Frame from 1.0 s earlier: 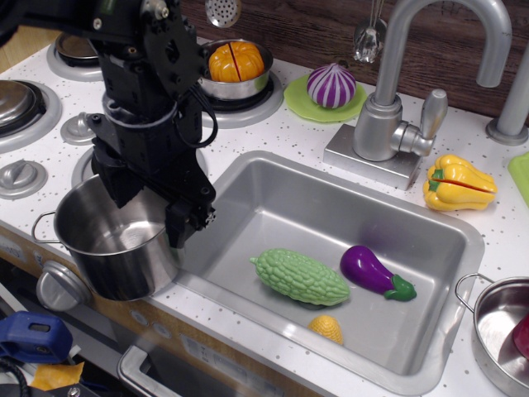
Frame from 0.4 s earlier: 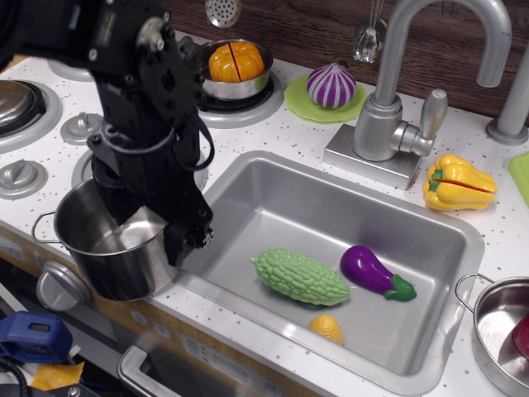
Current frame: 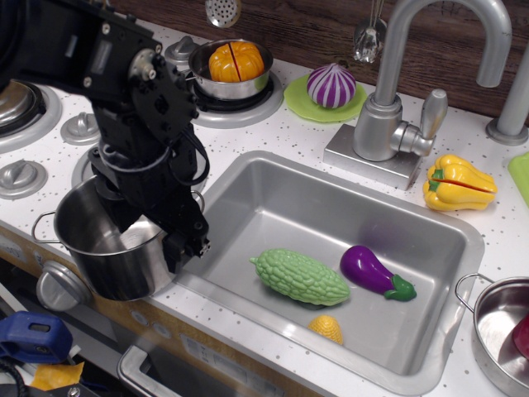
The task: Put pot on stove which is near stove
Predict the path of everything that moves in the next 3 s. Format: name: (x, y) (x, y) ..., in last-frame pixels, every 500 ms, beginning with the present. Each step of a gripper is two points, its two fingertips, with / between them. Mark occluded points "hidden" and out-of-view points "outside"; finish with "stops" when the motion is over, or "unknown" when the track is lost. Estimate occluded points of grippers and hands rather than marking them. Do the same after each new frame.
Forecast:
steel pot with two handles: (121, 235) (121, 235) (117, 239) (94, 194) (95, 152) (98, 143) (102, 128)
black gripper: (122, 232)/(174, 272) (122, 248)/(174, 287) (147, 273)/(155, 280) (126, 229)/(134, 236) (115, 184)/(122, 190) (114, 173)/(121, 178) (118, 156)/(126, 160)

